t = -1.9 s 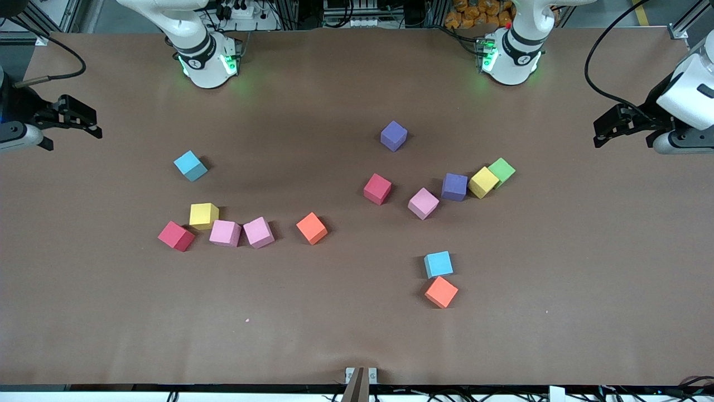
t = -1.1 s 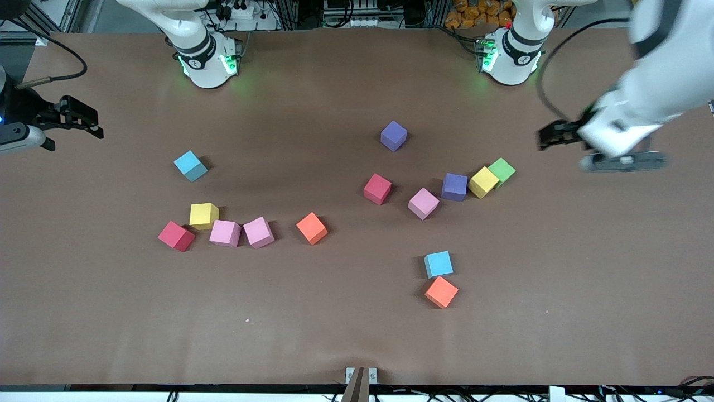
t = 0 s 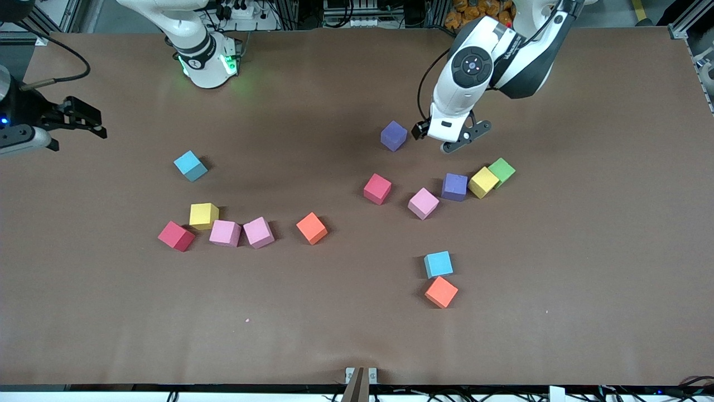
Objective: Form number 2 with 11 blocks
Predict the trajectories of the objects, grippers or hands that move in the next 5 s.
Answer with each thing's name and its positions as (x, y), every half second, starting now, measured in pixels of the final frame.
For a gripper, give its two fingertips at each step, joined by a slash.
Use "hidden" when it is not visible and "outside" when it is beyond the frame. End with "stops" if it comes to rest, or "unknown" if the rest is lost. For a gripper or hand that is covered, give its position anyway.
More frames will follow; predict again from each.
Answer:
purple block: (394, 136) (394, 136) (394, 136) (394, 136) (394, 136) (394, 136) (382, 134) (367, 126) hidden hidden hidden
robot's left gripper: (420, 136)/(447, 121) (397, 135)/(420, 118) (392, 141)/(412, 124) (389, 142)/(409, 125) (387, 143)/(405, 125) (388, 140)/(401, 128) (376, 135)/(389, 127) (355, 121)/(370, 117) (355, 121)/(371, 120) (347, 122)/(372, 120) (354, 139)/(381, 133)
robot's right gripper: (63, 147)/(107, 136) (104, 182)/(143, 170) (163, 222)/(197, 209) (196, 234)/(226, 223) (193, 233)/(223, 224) (200, 232)/(230, 226) (207, 234)/(236, 229) (211, 232)/(239, 230) (209, 231)/(236, 236) (214, 232)/(238, 238) (218, 232)/(235, 235)

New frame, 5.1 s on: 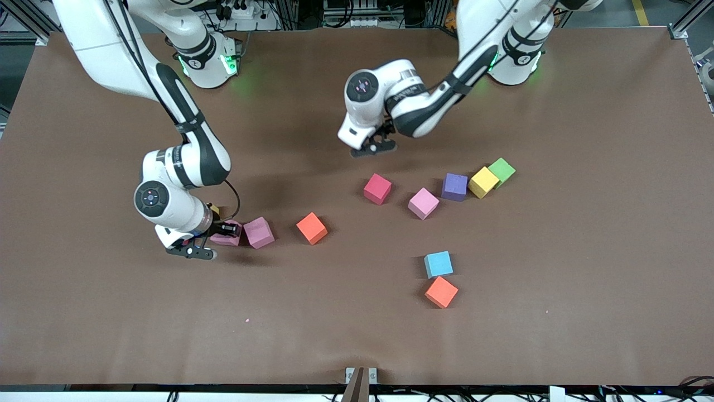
pink block: (225, 233) (231, 210) hidden hidden (296, 148) (304, 145) (313, 142) (318, 137) (324, 132) (323, 133) (314, 140)
red block: (378, 189) (378, 189) (378, 189) (378, 189) (377, 189) (386, 178) (395, 162) (394, 151) (392, 141) (389, 134) (387, 130)
robot's left gripper: (356, 143)/(383, 136) (366, 177)/(393, 163) (371, 194)/(391, 173) (370, 199)/(388, 178) (376, 199)/(385, 183) (389, 184)/(394, 170) (400, 167)/(403, 152) (396, 153)/(397, 138) (395, 142)/(395, 127) (394, 141)/(395, 126) (392, 136)/(393, 122)
robot's right gripper: (218, 231)/(234, 234) (215, 213)/(233, 209) (248, 193)/(264, 184) (268, 178)/(279, 164) (287, 159)/(290, 143) (305, 153)/(302, 137) (314, 148)/(310, 134) (327, 136)/(324, 121) (328, 135)/(325, 121) (323, 138)/(321, 123) (317, 143)/(315, 128)

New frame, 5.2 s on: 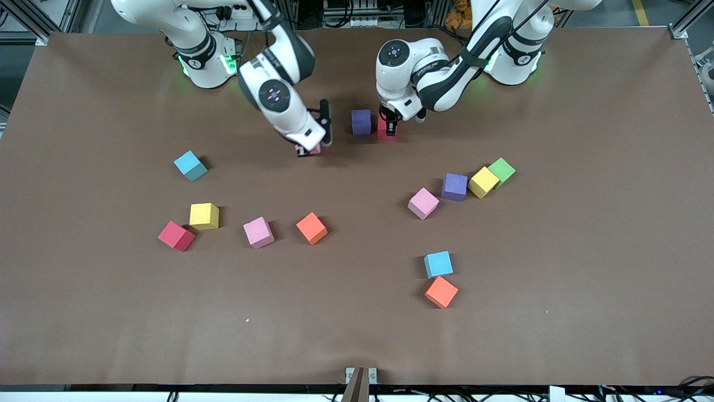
pink block: (309, 144) (307, 146) (306, 147) (305, 148) (305, 147) (317, 136) (332, 124) (338, 121) stops
robot's left gripper: (391, 133)/(391, 119) (390, 132)/(390, 118) (386, 130)/(386, 116) (383, 130)/(383, 116) (382, 131)/(384, 107) (383, 127)/(384, 102) (403, 138)/(402, 110) (424, 178)/(432, 149) (419, 206)/(434, 180) (411, 212)/(429, 188) (414, 214)/(432, 191)
robot's right gripper: (309, 149)/(308, 134) (302, 154)/(301, 139) (302, 154)/(301, 138) (302, 154)/(301, 138) (303, 154)/(302, 138) (315, 144)/(314, 128) (333, 125)/(334, 111) (338, 127)/(340, 113) (340, 128)/(341, 113) (341, 130)/(343, 111) (331, 135)/(336, 108)

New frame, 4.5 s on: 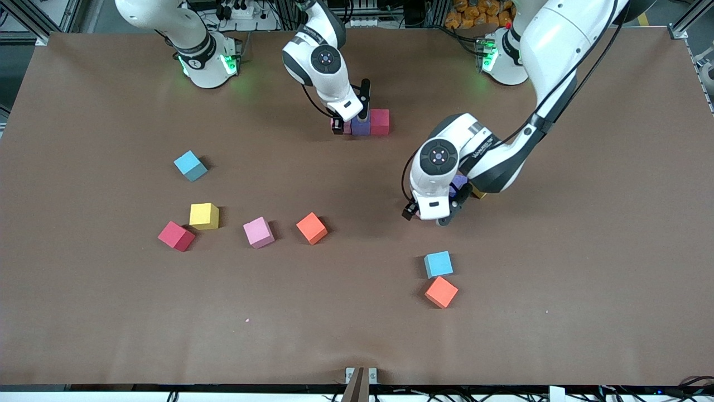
pink block: (259, 232) (259, 232) (259, 232) (259, 233) (259, 233) (260, 233) (261, 234) (262, 234) (263, 234) (265, 234) (274, 221)
robot's left gripper: (411, 212)/(429, 188) (414, 214)/(432, 191) (414, 215)/(431, 193) (415, 210)/(427, 197) (392, 189)/(407, 180) (380, 172)/(396, 166) (373, 156)/(389, 153) (374, 149)/(389, 147) (370, 143)/(386, 142) stops
robot's right gripper: (341, 130)/(343, 112) (332, 134)/(337, 108) (293, 174)/(306, 147) (239, 227)/(263, 207) (232, 245)/(258, 230) (233, 247)/(260, 233) (236, 245)/(263, 231) (251, 240)/(277, 226) (255, 238)/(271, 230) (255, 237)/(271, 228) (264, 226)/(282, 218)

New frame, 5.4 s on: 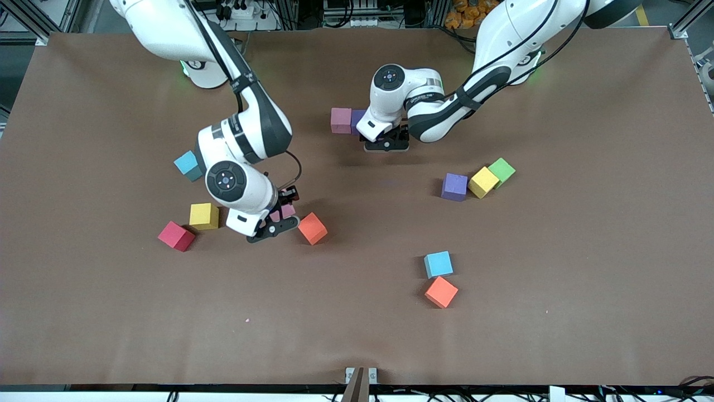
pink block: (282, 210) (291, 204) (300, 198) (312, 191) (322, 184) hidden hidden hidden hidden (382, 153) (382, 153)
robot's left gripper: (370, 144)/(396, 143) (371, 147)/(398, 146) (367, 147)/(394, 146) (375, 161)/(404, 156) (412, 206)/(443, 200) (442, 246)/(476, 244) (424, 267)/(457, 273) (420, 279)/(452, 290) (421, 285)/(452, 298) stops
robot's right gripper: (271, 209)/(289, 202) (293, 191)/(312, 185) (296, 192)/(315, 186) (296, 191)/(315, 187) (321, 180)/(340, 177) (355, 173)/(373, 171) (369, 164)/(386, 161) (374, 163)/(391, 160) (374, 159)/(391, 158) (371, 155)/(390, 154) (370, 157)/(398, 156)

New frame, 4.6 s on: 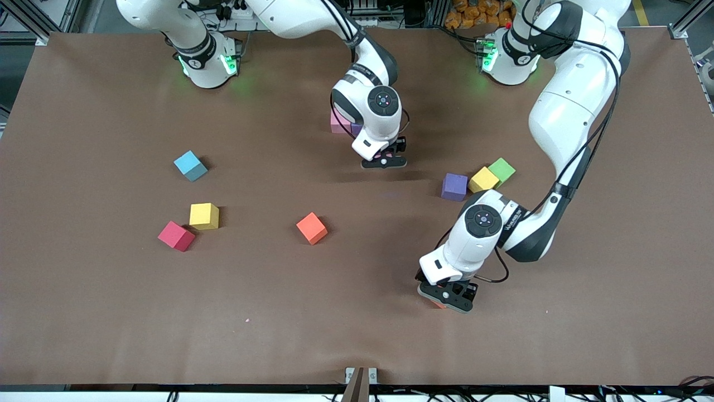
orange block: (441, 293) (441, 293) (440, 290) (435, 280) (431, 271) (438, 252) (447, 242) (370, 171) (360, 161) (353, 155) (353, 158)
orange block: (312, 228) (312, 228) (312, 228) (312, 228) (312, 228) (312, 228) (299, 233) (277, 229) (265, 210) (262, 203) (261, 202)
robot's left gripper: (424, 288)/(455, 302) (425, 288)/(455, 300) (430, 290)/(452, 300) (432, 292)/(452, 300) (421, 273)/(441, 282) (420, 248)/(441, 258) (420, 219)/(439, 229) (379, 181)/(396, 190) (349, 151)/(362, 162) (340, 150)/(350, 162) (342, 153)/(352, 166)
robot's right gripper: (370, 155)/(391, 153) (369, 160)/(398, 158) (331, 198)/(362, 194) (298, 229)/(326, 214) (298, 234)/(323, 217) (298, 239)/(320, 224) (293, 243)/(308, 232) (268, 241)/(282, 227) (258, 219)/(270, 203) (252, 212)/(264, 197) (252, 212)/(264, 197)

